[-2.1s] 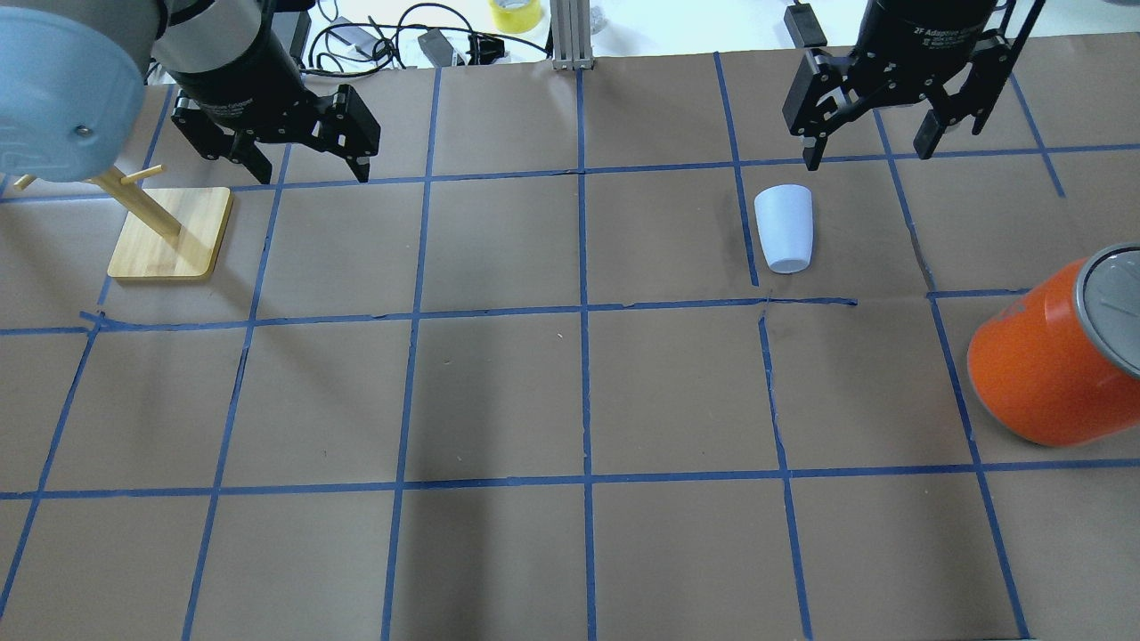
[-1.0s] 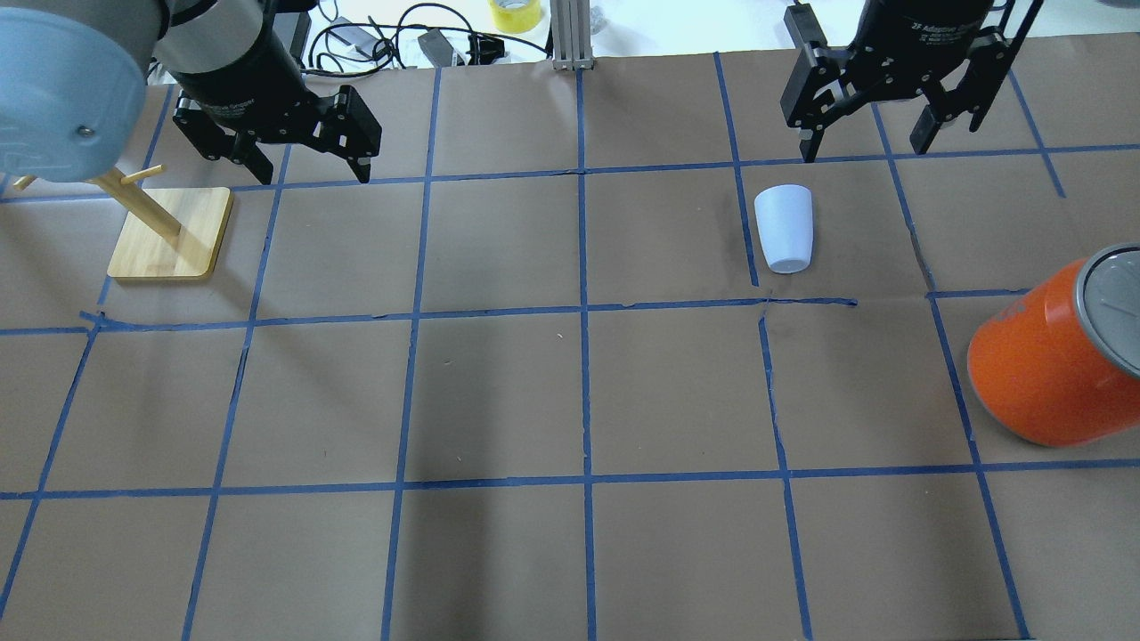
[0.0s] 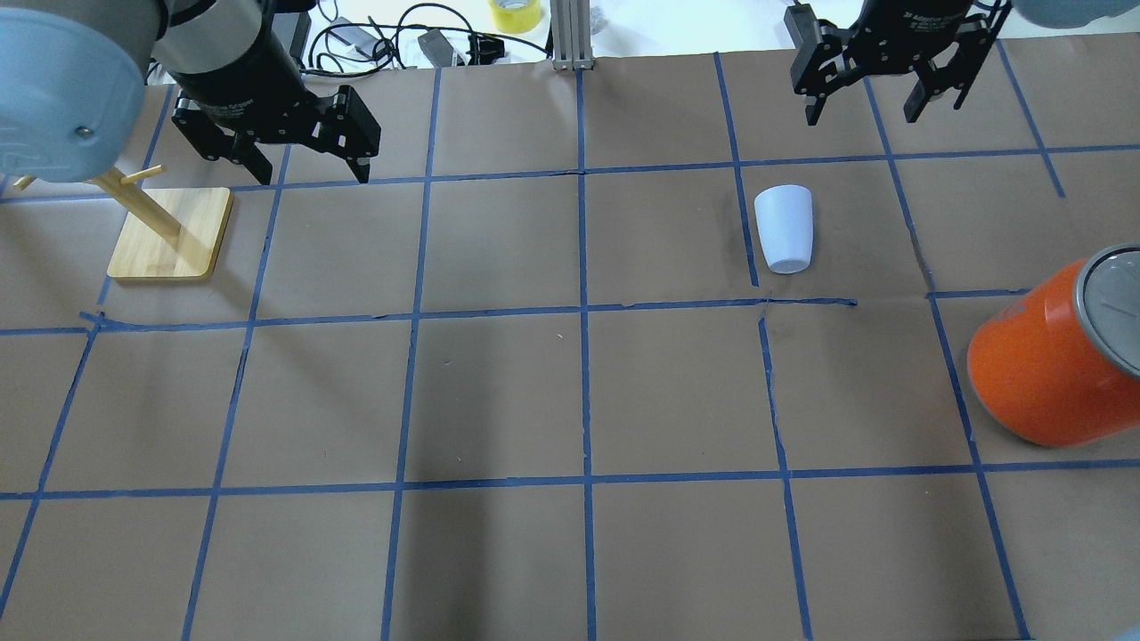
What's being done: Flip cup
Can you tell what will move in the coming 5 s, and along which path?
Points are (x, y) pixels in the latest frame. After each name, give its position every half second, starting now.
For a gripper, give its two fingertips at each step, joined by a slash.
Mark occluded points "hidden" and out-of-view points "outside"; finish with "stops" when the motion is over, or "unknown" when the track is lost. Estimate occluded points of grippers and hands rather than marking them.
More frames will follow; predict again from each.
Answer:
pale blue cup: (784, 228) (784, 228) (784, 228) (784, 228) (784, 228) (781, 226) (771, 218) (713, 227) (644, 243) (609, 253) (570, 265)
robot's right gripper: (797, 120)/(878, 119) (771, 161)/(839, 161) (761, 197)/(825, 197) (759, 213)/(821, 214) (756, 218)/(816, 220) (765, 225)/(802, 226) (770, 215)/(787, 215) (696, 216)/(714, 213) (616, 242)/(631, 232) (561, 265)/(567, 250) (539, 281)/(542, 265)

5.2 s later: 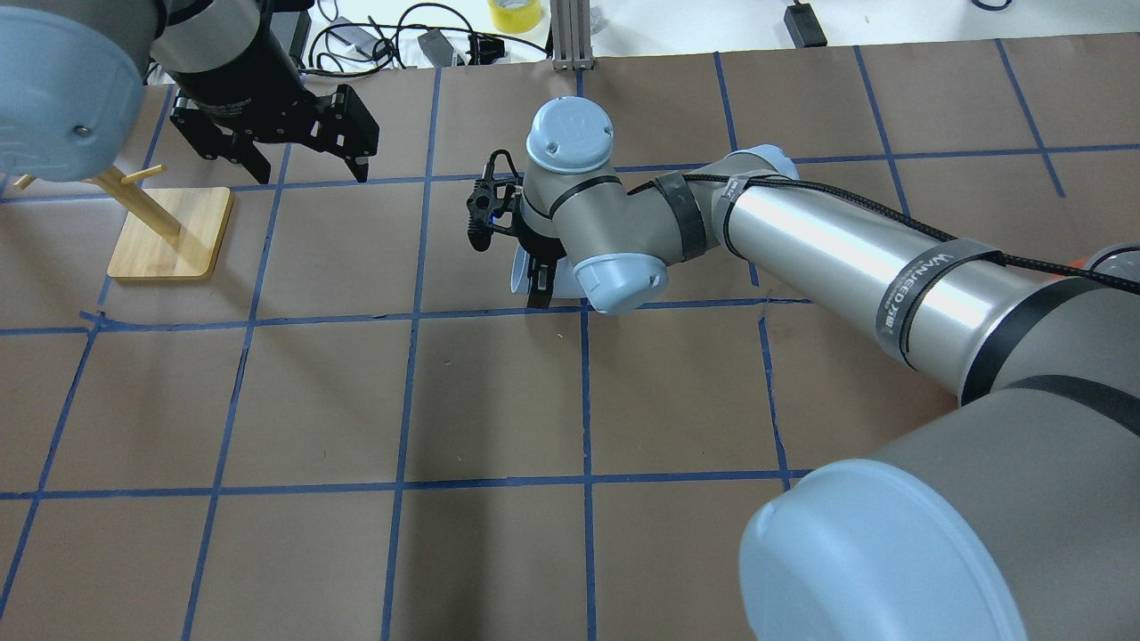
pale blue cup: (550, 271) (541, 275) (538, 276) (538, 276) (538, 276) (538, 276) (538, 276) (529, 256) (505, 202) (439, 191) (356, 197)
robot's left gripper: (269, 175)/(357, 172) (269, 175)/(357, 172) (272, 175)/(359, 172) (313, 179)/(392, 169) (378, 194)/(440, 174) (448, 241)/(493, 212) (481, 265)/(513, 242) (515, 242)/(520, 237) (473, 147)/(476, 145) (357, 137)/(360, 137) (325, 167)/(328, 168)
robot's right gripper: (537, 284)/(539, 267) (537, 294)/(540, 259) (541, 301)/(543, 250) (553, 275)/(560, 222) (639, 230)/(658, 180) (710, 197)/(749, 152) (769, 160)/(840, 128) (830, 162)/(914, 137) (822, 148)/(917, 141) (797, 140)/(894, 139) (802, 140)/(899, 137)

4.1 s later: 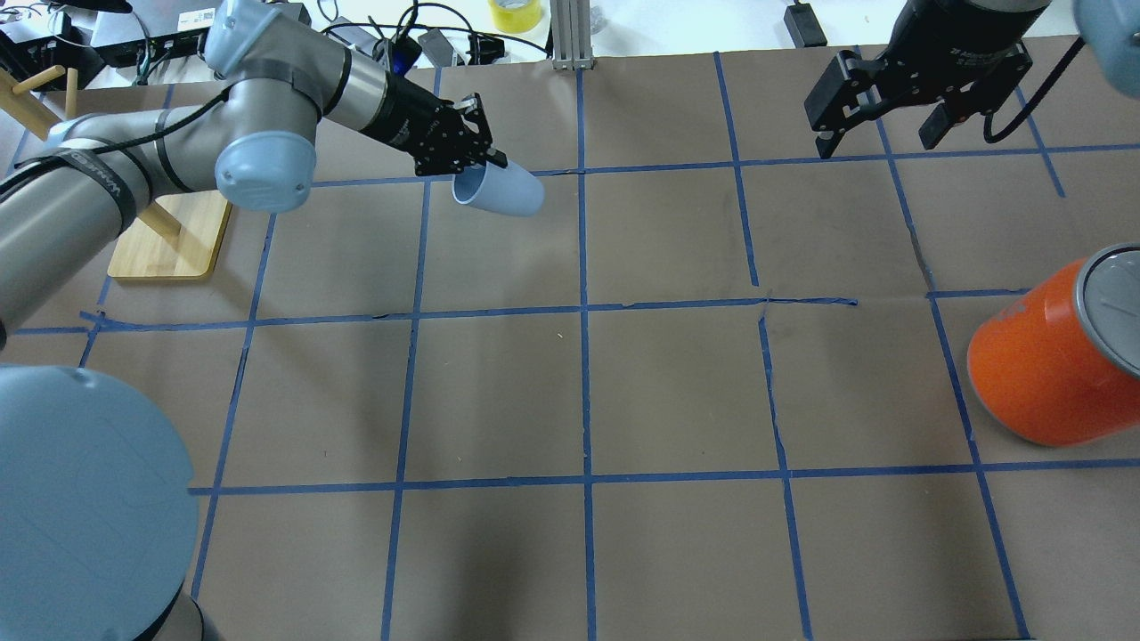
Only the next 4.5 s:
pale blue cup: (499, 187) (416, 193) (333, 198) (323, 197) (329, 196) (337, 199) stops
robot's left gripper: (446, 134)/(449, 132) (334, 146)/(337, 146) (325, 178)/(328, 178) (327, 186)/(330, 186) (335, 182)/(338, 182) (313, 172)/(351, 176) (280, 127)/(350, 135) (277, 136)/(360, 148) (268, 193)/(358, 199) (264, 183)/(356, 179)

